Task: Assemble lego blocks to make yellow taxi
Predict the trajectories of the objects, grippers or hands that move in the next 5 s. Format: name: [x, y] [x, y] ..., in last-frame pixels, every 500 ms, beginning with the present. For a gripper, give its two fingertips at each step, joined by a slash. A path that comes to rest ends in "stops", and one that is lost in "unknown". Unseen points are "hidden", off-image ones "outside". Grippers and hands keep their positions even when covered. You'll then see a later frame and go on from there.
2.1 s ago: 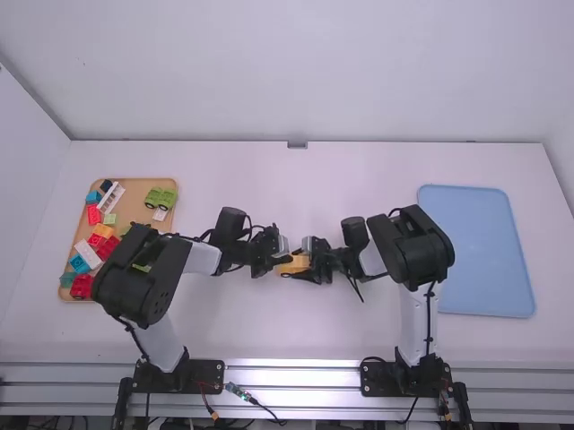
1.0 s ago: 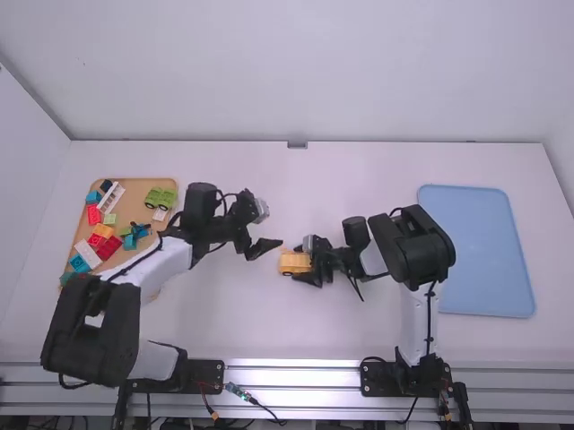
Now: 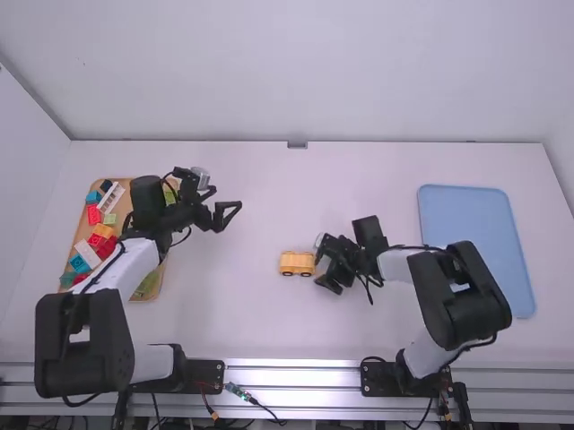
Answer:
robot's left gripper: [217, 188]/[240, 204] [167, 197]/[198, 189] [134, 177]/[169, 162] [95, 196]/[125, 171] [88, 210]/[105, 191] [101, 229]/[113, 214] [101, 232]/[112, 218] [99, 235]/[110, 219] [100, 235]/[112, 219] [98, 242]/[109, 227] [97, 243]/[107, 230]
robot's right gripper: [316, 280]/[328, 251] [321, 266]/[337, 236] [319, 247]/[338, 214] stops

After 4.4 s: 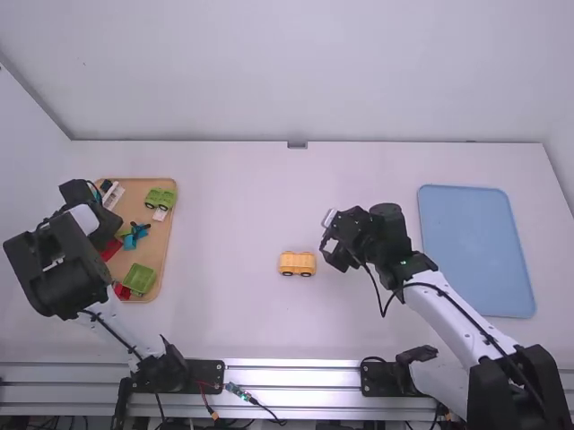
robot's left gripper: [99, 242]/[110, 227] [96, 242]/[106, 228] [99, 244]/[110, 229] [97, 242]/[108, 227] [93, 242]/[109, 221] [101, 240]/[113, 224] [101, 242]/[112, 228] [100, 237]/[108, 227] [104, 238]/[109, 231] [102, 232]/[107, 225] [157, 196]/[165, 192]

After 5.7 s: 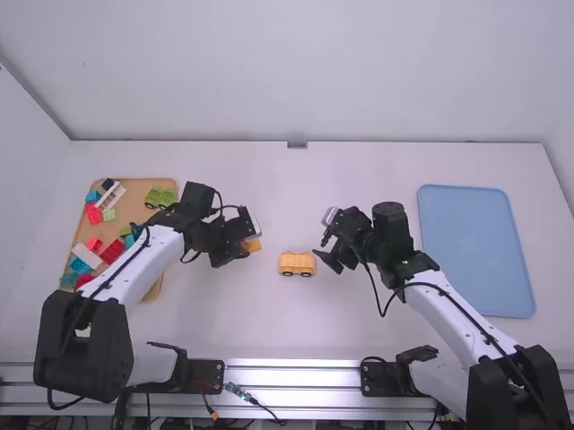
orange-yellow lego brick: [251, 245] [255, 267] [254, 266] [253, 265] [253, 264] [252, 262] stops
robot's left gripper: [244, 244]/[247, 253] [250, 264]/[250, 274] [249, 259]/[249, 268] [249, 248]/[249, 280] [251, 246]/[249, 280] [253, 239]/[250, 274] [258, 240]/[256, 274] [256, 241]/[254, 274] [251, 241]/[251, 270] [252, 250]/[252, 267] [253, 257]/[253, 262]
robot's right gripper: [314, 249]/[333, 216] [323, 263]/[335, 225] [316, 273]/[324, 236] [311, 278]/[318, 243] [310, 279]/[317, 244] [301, 276]/[307, 240] [297, 279]/[301, 246] stops

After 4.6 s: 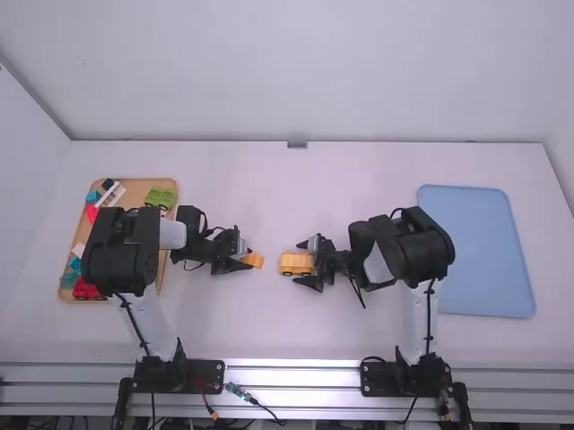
orange-yellow lego brick: [253, 260] [255, 259] [255, 249] [284, 254] [286, 258] [288, 258] [288, 258] [288, 258] [287, 256] [290, 255] [293, 256]
robot's left gripper: [252, 252]/[252, 266] [253, 256]/[253, 262] [253, 247]/[254, 254] [281, 250]/[281, 257] [284, 255]/[285, 263] [286, 255]/[286, 263] [286, 254]/[287, 262] [286, 254]/[287, 262] [285, 254]/[285, 262] [286, 252]/[287, 260] [296, 256]/[296, 264]

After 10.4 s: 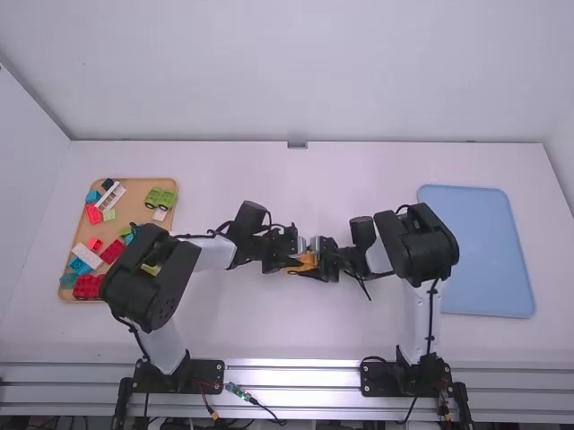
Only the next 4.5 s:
yellow lego car base with wheels: [301, 262] [301, 262] [299, 262] [299, 262] [299, 262] [312, 251] [377, 228] [442, 231] [459, 243] hidden
orange-yellow lego brick: [301, 258] [301, 258] [299, 259] [299, 259] [298, 258] [311, 245] [376, 221] [441, 224] [458, 237] hidden
robot's left gripper: [301, 253]/[302, 262] [302, 253]/[302, 264] [302, 254]/[302, 267] [297, 252]/[299, 267] [276, 233]/[280, 264] [257, 226]/[263, 257] [256, 214]/[265, 244] [255, 208]/[266, 237] [253, 207]/[265, 235] [249, 206]/[272, 225]
robot's right gripper: [298, 271]/[299, 253] [298, 271]/[299, 252] [297, 272]/[297, 254] [297, 272]/[297, 253] [297, 272]/[297, 253] [298, 261]/[302, 244] [362, 224]/[379, 214] [439, 234]/[461, 236] [438, 244]/[468, 250] [435, 243]/[474, 250]

